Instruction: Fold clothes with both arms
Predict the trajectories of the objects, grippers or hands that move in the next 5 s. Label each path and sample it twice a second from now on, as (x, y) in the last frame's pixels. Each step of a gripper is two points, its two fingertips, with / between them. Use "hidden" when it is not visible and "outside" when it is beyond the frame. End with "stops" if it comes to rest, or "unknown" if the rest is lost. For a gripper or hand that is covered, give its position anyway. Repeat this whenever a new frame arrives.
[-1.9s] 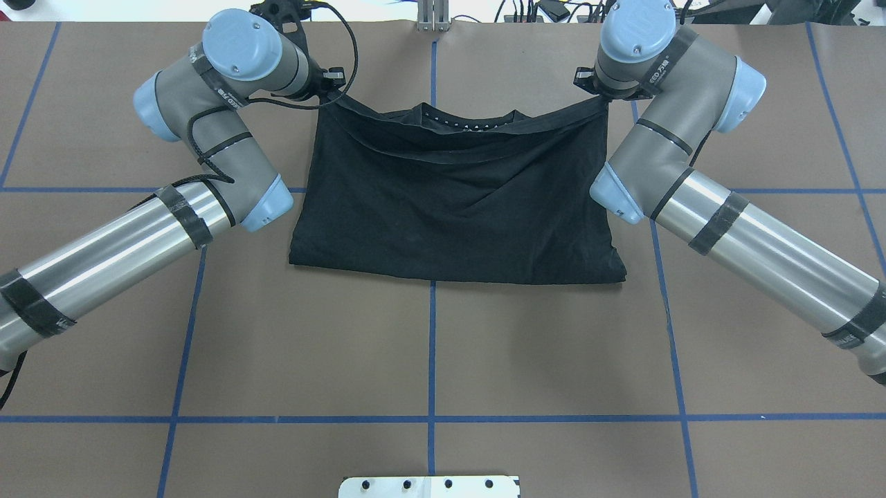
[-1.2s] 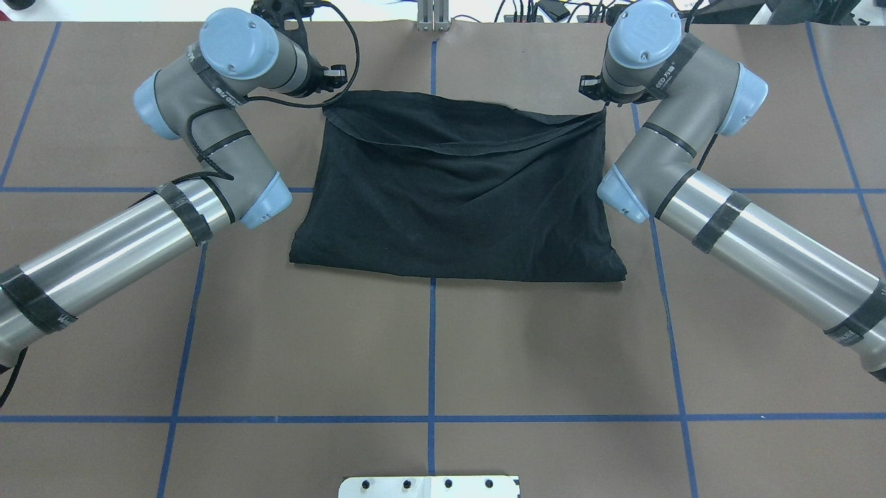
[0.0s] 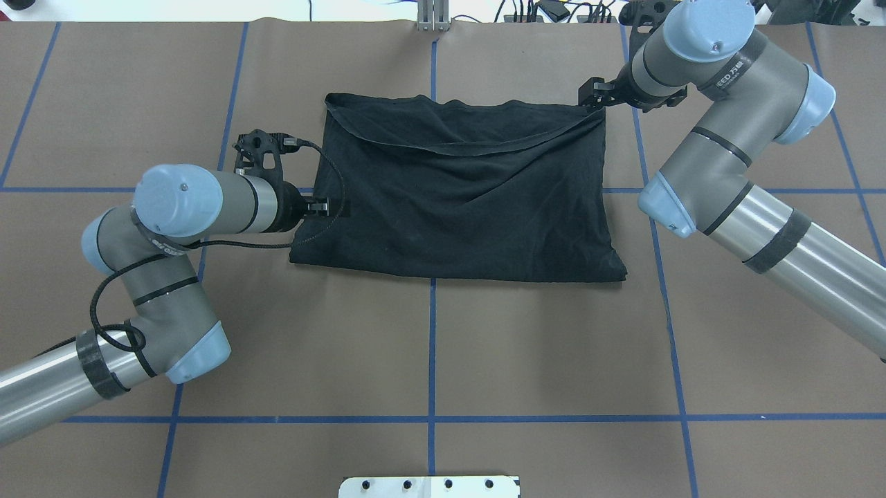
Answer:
black T-shirt: (458, 191) (458, 191) (458, 191) (458, 191) (458, 191) (454, 192) (413, 188) (364, 169) (348, 157) stops
robot's left gripper: (304, 207)/(348, 208) (292, 227)/(336, 229) (283, 233)/(326, 236) (298, 248)/(328, 251) (305, 258)/(332, 262) (305, 253)/(306, 253) (239, 182)/(241, 182) (212, 99)/(214, 100) (210, 70)/(216, 72) (198, 64)/(231, 80) (192, 66)/(233, 85)
robot's right gripper: (590, 107)/(641, 108) (589, 108)/(640, 108) (587, 110)/(638, 110) (588, 111)/(639, 112) (590, 113)/(641, 113) (589, 114)/(639, 115) (578, 120)/(629, 121) (563, 127)/(614, 129) (542, 140)/(592, 143) (478, 152)/(528, 159) (422, 163)/(473, 166)

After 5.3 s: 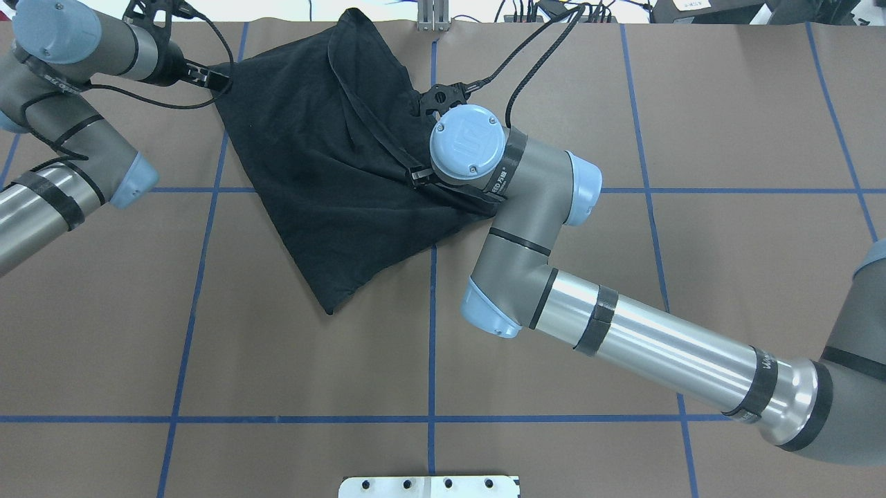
black T-shirt: (347, 156) (347, 156) (347, 156) (347, 156) (348, 156) (355, 159) (372, 166) (385, 173) stops
robot's left gripper: (190, 69)/(232, 86) (187, 72)/(229, 89) (187, 73)/(229, 90) (185, 77)/(226, 93) (184, 77)/(226, 93) (185, 77)/(227, 93) (187, 77)/(229, 93) (190, 76)/(232, 91) (198, 75)/(241, 87) (247, 137)/(289, 136) (300, 237)/(345, 227)
robot's right gripper: (426, 178)/(473, 163) (448, 192)/(482, 166) (449, 200)/(473, 180) (463, 183)/(466, 181) (464, 182)/(465, 182) (487, 186)/(487, 186) (535, 214)/(535, 214) (507, 221)/(531, 212) (436, 202)/(486, 194) (438, 180)/(488, 175) (467, 160)/(516, 151)

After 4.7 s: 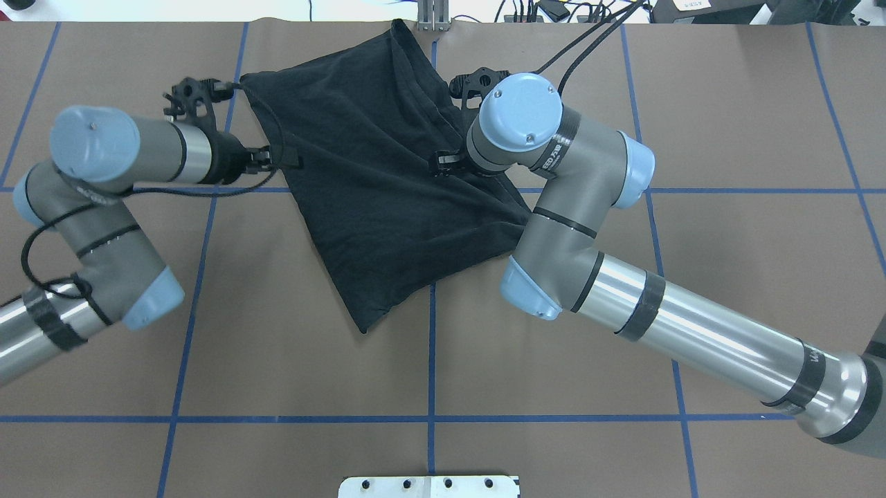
black T-shirt: (385, 173) (385, 173) (385, 173) (385, 173) (385, 174) (385, 177) (385, 209) (381, 255) (365, 267) (360, 269) (359, 270)
robot's left gripper: (261, 168)/(304, 163) (316, 267)/(360, 256) (338, 307)/(380, 293) (352, 311)/(385, 300) (366, 317)/(380, 313) (374, 320)/(375, 319) (381, 362)/(381, 362) (342, 418)/(343, 418) (278, 420)/(278, 420) (251, 415)/(252, 415) (261, 415)/(286, 418)
robot's right gripper: (446, 172)/(496, 165) (474, 157)/(523, 148) (478, 155)/(527, 146) (479, 155)/(528, 146) (481, 153)/(530, 144) (480, 152)/(529, 143) (481, 152)/(530, 143) (481, 152)/(530, 143) (480, 152)/(529, 143) (479, 152)/(528, 143) (471, 155)/(521, 147)

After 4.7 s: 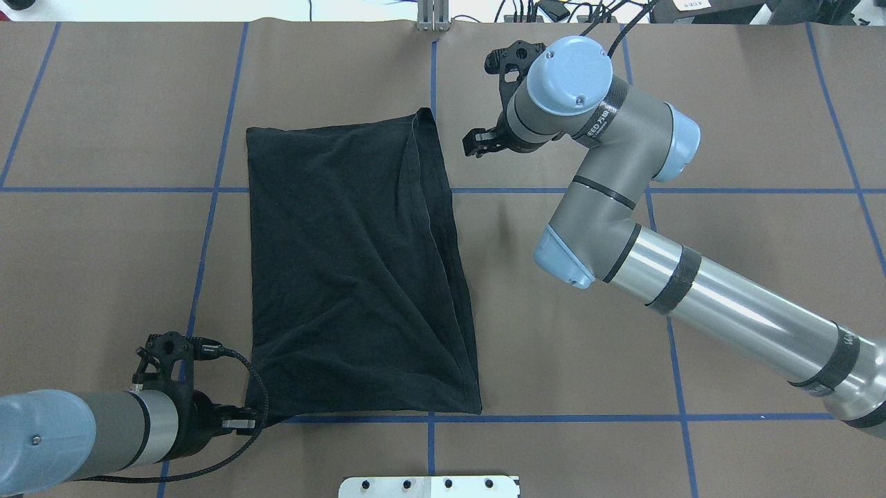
robot's left gripper: (255, 415)/(256, 415) (256, 415)/(297, 421) (248, 412)/(301, 419) (253, 411)/(298, 416) (278, 413)/(280, 413) stops
robot's right gripper: (478, 152)/(527, 143) (465, 161)/(515, 155) (448, 178)/(499, 175) (447, 179)/(498, 176) (447, 195)/(498, 192) (432, 263)/(484, 258) (427, 334)/(479, 323) (423, 367)/(475, 355) (418, 381)/(462, 373) (423, 381)/(457, 375) (427, 372)/(458, 368)

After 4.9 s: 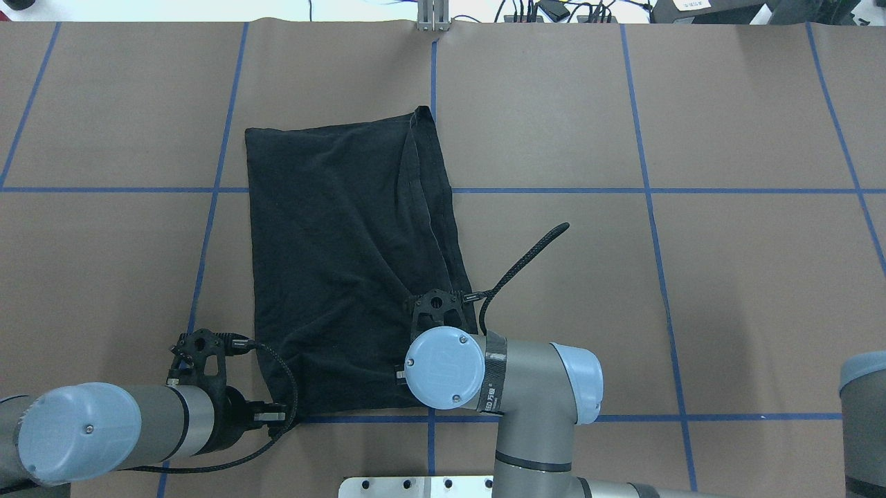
robot's left gripper: (282, 412)/(282, 412) (283, 412)/(284, 412) (283, 412)/(284, 412) (283, 412)/(284, 412) (283, 411)/(284, 411) (283, 411)/(284, 411) (284, 412)/(284, 412) (284, 411)/(285, 411) (288, 409)/(288, 409) (299, 393)/(300, 393) (304, 405)/(304, 405)
robot's right gripper: (426, 373)/(458, 369) (439, 369)/(448, 368) (443, 367)/(447, 366) (436, 372)/(480, 367) (440, 385)/(495, 380) (440, 399)/(482, 397) (442, 399)/(480, 398) (451, 394)/(470, 394) (453, 370)/(455, 370) (457, 344)/(459, 344) (470, 366)/(471, 366)

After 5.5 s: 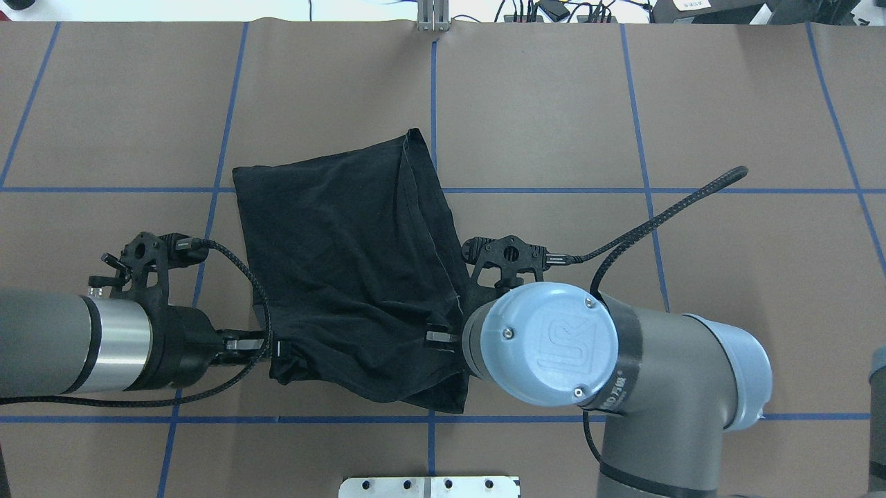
black T-shirt: (354, 270) (345, 242) (336, 214) (335, 193) stops
robot's left gripper: (289, 349)/(290, 349) (283, 216)/(284, 216) (257, 135)/(258, 135) (249, 115)/(249, 115) (246, 121)/(246, 121) (222, 117)/(247, 121) (181, 105)/(231, 116) (96, 87)/(154, 110) outside/(19, 97) outside outside
robot's right gripper: (466, 343)/(467, 343) (433, 241)/(434, 241) (409, 157)/(411, 157) (393, 101)/(395, 101) (391, 94)/(392, 94) (361, 75)/(396, 84) (362, 70)/(417, 81) (472, 74)/(529, 71) (676, 90)/(732, 79) outside outside

